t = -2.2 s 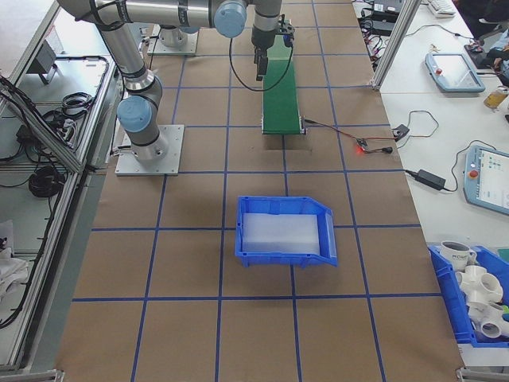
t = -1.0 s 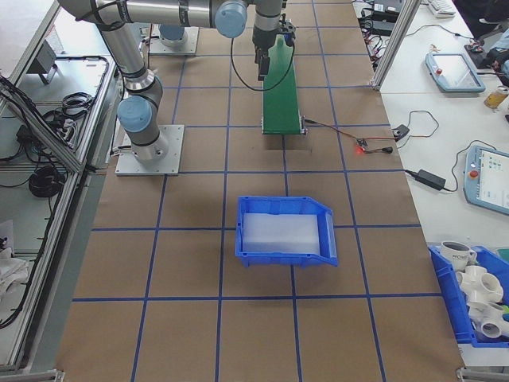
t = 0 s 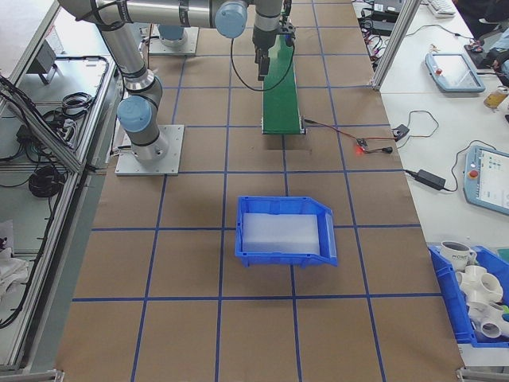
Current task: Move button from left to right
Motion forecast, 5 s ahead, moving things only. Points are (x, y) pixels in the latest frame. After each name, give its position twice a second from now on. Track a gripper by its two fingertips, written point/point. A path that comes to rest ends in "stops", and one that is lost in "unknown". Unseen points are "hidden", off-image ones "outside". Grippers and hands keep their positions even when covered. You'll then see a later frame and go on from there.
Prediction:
right gripper: (261, 80)/(261, 73) (262, 81)/(261, 74) (265, 81)/(264, 74) (270, 87)/(270, 80) (278, 97)/(277, 90) (281, 99)/(280, 92) (283, 101)/(282, 94) (283, 99)/(282, 92) (284, 94)/(283, 87) (284, 93)/(283, 86) (285, 98)/(284, 92)

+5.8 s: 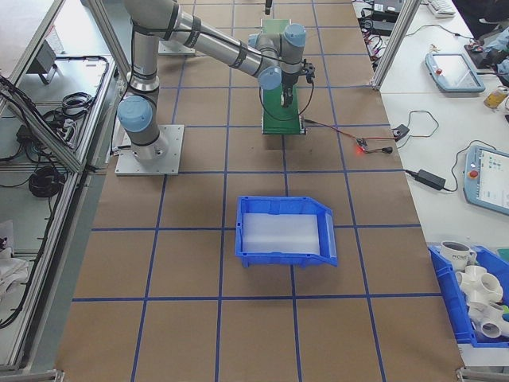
green push button: (284, 100) (291, 110) (289, 136) (280, 176) (278, 206) (276, 235) stops
right gripper: (286, 106)/(285, 101) (294, 114)/(292, 110) (294, 140)/(289, 135) (286, 181)/(277, 174) (284, 210)/(274, 205) (282, 236)/(270, 233) (283, 236)/(270, 233) (287, 229)/(263, 221) (289, 199)/(257, 185) (280, 140)/(260, 121) (273, 96)/(263, 83)

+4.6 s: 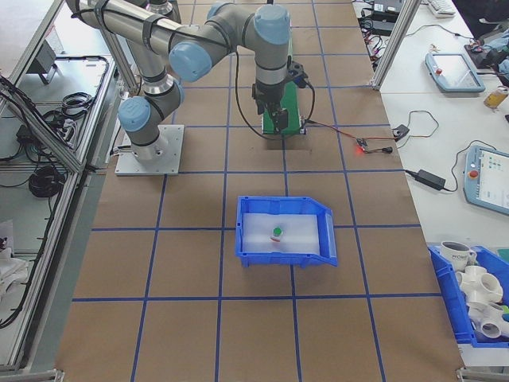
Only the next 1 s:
right gripper: (279, 133)/(261, 114) (272, 91)/(263, 79) (266, 60)/(265, 53)

